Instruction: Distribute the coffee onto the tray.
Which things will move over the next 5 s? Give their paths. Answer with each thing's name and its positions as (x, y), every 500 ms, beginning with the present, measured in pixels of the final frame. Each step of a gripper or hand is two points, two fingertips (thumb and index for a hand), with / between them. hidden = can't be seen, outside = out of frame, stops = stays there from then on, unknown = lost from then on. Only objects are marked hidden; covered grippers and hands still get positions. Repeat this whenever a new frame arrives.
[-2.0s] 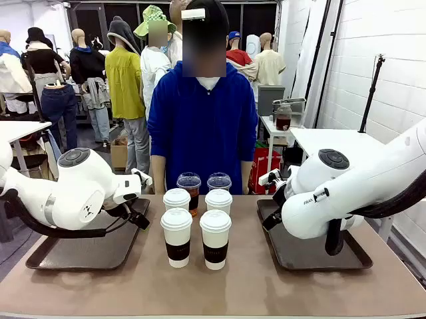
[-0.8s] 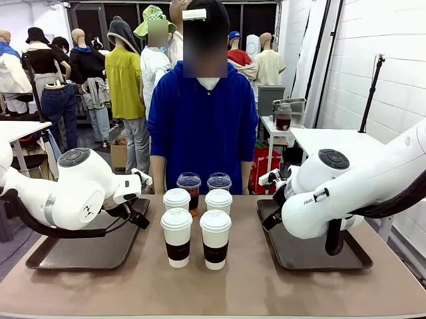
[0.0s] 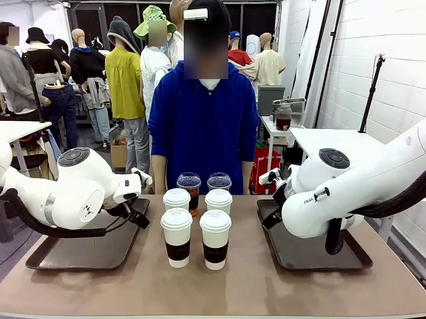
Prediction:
white lidded paper coffee cup: (177, 238) (177, 238) (177, 238) (177, 238) (177, 238) (177, 238) (177, 238) (177, 238) (177, 238) (177, 236) (175, 225)
hand on the left: (164, 205)/(160, 213) (165, 204)/(161, 213) (172, 203)/(168, 211) (174, 201)/(170, 210) (175, 201)/(171, 210) (175, 192)/(171, 199) (175, 180)/(170, 186) (175, 168)/(169, 173) (181, 186)/(170, 195) (186, 204)/(170, 218) (187, 195)/(170, 208)
hand on the right: (240, 203)/(243, 212) (242, 203)/(244, 212) (249, 203)/(252, 212) (252, 203)/(254, 211) (253, 203)/(255, 211) (253, 203)/(256, 212) (253, 203)/(256, 212) (254, 203)/(256, 212) (252, 202)/(255, 211) stops
robot's left gripper: (149, 230)/(130, 218) (145, 214)/(126, 202) (141, 199)/(122, 186) (140, 199)/(121, 185) (137, 188)/(125, 171) (140, 185)/(129, 170) (142, 181)/(131, 167) stops
robot's right gripper: (284, 215)/(265, 227) (283, 197)/(264, 208) (290, 176)/(272, 189) (289, 175)/(272, 188) (290, 161)/(278, 174) (289, 158)/(281, 172) stops

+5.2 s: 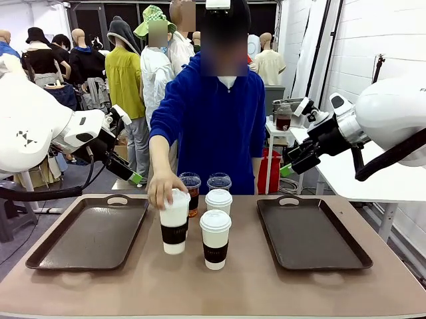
white lidded paper coffee cup: (174, 221) (164, 163) (133, 161) (98, 187) (75, 205) (69, 213) stops
hand on the left: (187, 191)/(170, 203) (172, 134)/(154, 142) (146, 139)/(122, 140) (111, 163)/(83, 168) (89, 181)/(56, 187) (85, 188)/(51, 191) (100, 192)/(64, 186) (149, 189)/(126, 184) (151, 191)/(132, 189) (152, 192)/(137, 192) (149, 188)/(139, 186)
hand on the right: (251, 201)/(254, 209) (253, 202)/(256, 211) (254, 203)/(256, 211) (254, 202)/(256, 211) (254, 201)/(257, 210) (255, 200)/(258, 209) (257, 200)/(260, 209) (262, 201)/(265, 209) (261, 201)/(263, 210) (258, 201)/(261, 210) (253, 202)/(256, 211)
robot's right gripper: (290, 157)/(281, 171) (292, 155)/(284, 170) (296, 149)/(291, 163) (297, 150)/(299, 164) (300, 155)/(303, 169) (300, 155)/(303, 169) (295, 158)/(298, 172) (280, 167)/(284, 180) (272, 176)/(275, 188) (266, 183)/(270, 194) (262, 182)/(264, 193)

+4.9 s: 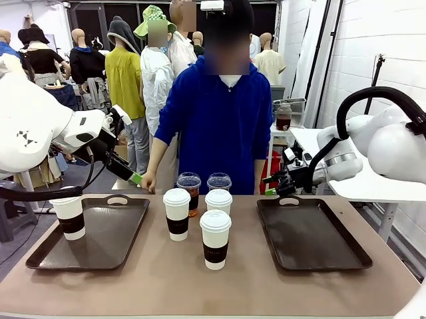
white lidded paper coffee cup: (215, 239) (215, 239) (215, 239) (215, 239) (215, 239) (210, 229) (196, 178) (174, 131) (134, 138) (96, 172) (84, 193)
hand on the left: (150, 191)/(141, 188) (144, 177)/(132, 177) (158, 158)/(151, 164) (210, 192)/(204, 206) (226, 208)/(220, 227) (220, 198)/(213, 214) (204, 146)/(191, 159) (178, 103)/(164, 114) (145, 115)/(124, 122) (109, 152)/(82, 155) (97, 175)/(66, 177)
hand on the right: (254, 202)/(256, 211) (252, 201)/(254, 210) (250, 200)/(253, 209) (247, 197)/(249, 206) (245, 196)/(247, 204) (246, 197)/(249, 206) (248, 199)/(251, 208) (251, 201)/(254, 209) (253, 202)/(256, 210) (256, 202)/(258, 210) (257, 201)/(260, 210)
robot's right gripper: (263, 183)/(265, 193) (261, 183)/(264, 193) (260, 183)/(263, 193) (246, 189)/(249, 199) (236, 190)/(239, 200) (230, 192)/(232, 202) (227, 193)/(229, 203) (223, 193)/(225, 203) (219, 194)/(221, 203) (216, 194)/(218, 203) (215, 195)/(216, 202)

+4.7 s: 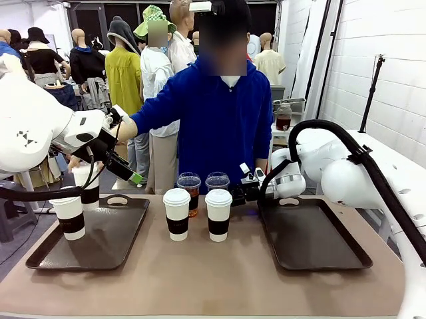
white lidded paper coffee cup: (87, 187) (83, 197) (80, 199) stops
clear plastic iced coffee cup: (218, 194) (218, 193) (235, 181) (254, 178) (267, 188) (273, 197) (280, 204) (286, 211) (289, 216) (291, 220) (292, 224)
hand on the left: (99, 166)/(69, 170) (96, 180)/(65, 182) (95, 181)/(62, 181) (158, 177)/(141, 182) (187, 189)/(182, 197) (179, 199)/(173, 207) (179, 198)/(174, 207) (180, 198)/(175, 207) (191, 194)/(186, 203) (209, 188)/(204, 196) (227, 182)/(222, 189)
robot's right gripper: (215, 194)/(217, 202) (215, 194)/(217, 201) (229, 181)/(231, 188) (253, 175)/(255, 183) (265, 189)/(267, 198) (265, 195)/(268, 204) (271, 197)/(274, 206) (281, 208)/(284, 218) (288, 217)/(291, 228) (289, 223)/(293, 234) (288, 224)/(292, 235)

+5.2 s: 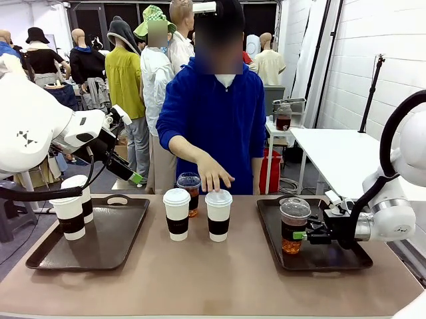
white lidded paper coffee cup: (218, 215) (218, 215) (226, 169) (186, 136) (111, 159) (92, 180) (89, 188) stops
hand on the left: (234, 179)/(230, 187) (226, 193)/(227, 204) (230, 143)/(231, 149) (189, 115)/(186, 126) (121, 138)/(103, 142) (102, 162)/(75, 162) (100, 167)/(71, 171) (102, 175)/(67, 173) (167, 163)/(156, 168) (188, 169)/(182, 176) (198, 179)/(192, 187)
robot's right gripper: (288, 224)/(293, 235) (287, 225)/(292, 236) (289, 227)/(295, 240) (294, 226)/(300, 239) (307, 231)/(313, 244) (312, 231)/(318, 244) (311, 231)/(317, 244) (314, 222)/(319, 235) (314, 198)/(319, 209) (298, 184)/(304, 194) (279, 183)/(284, 193)

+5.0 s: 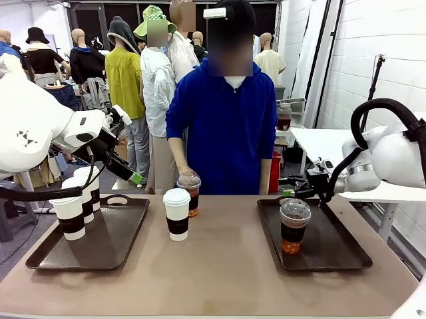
white lidded paper coffee cup: (177, 214) (177, 214) (177, 214) (177, 214) (177, 214) (177, 214) (177, 214) (175, 205) (173, 185) (171, 163) (168, 156)
hand on the left: (198, 179)/(192, 187) (184, 189)/(180, 198) (171, 198)/(166, 207) (167, 200)/(161, 209) (167, 197)/(162, 205) (168, 191)/(163, 199) (170, 188)/(164, 195) (161, 168)/(155, 173) (163, 154)/(157, 161) (166, 142)/(160, 151) (168, 138)/(160, 150)
hand on the right: (260, 202)/(262, 211) (257, 200)/(260, 209) (254, 191)/(258, 197) (253, 136)/(259, 142) (212, 132)/(218, 136) (176, 184)/(181, 199) (171, 187)/(175, 206) (171, 177)/(173, 194) (169, 161)/(170, 174) (168, 143)/(166, 151) (172, 136)/(166, 141)
robot's right gripper: (279, 183)/(284, 193) (269, 185)/(274, 195) (271, 185)/(276, 194) (255, 184)/(257, 193) (236, 179)/(237, 188) (218, 185)/(219, 194) (223, 184)/(224, 192) (242, 185)/(243, 193) (248, 190)/(251, 199) stops

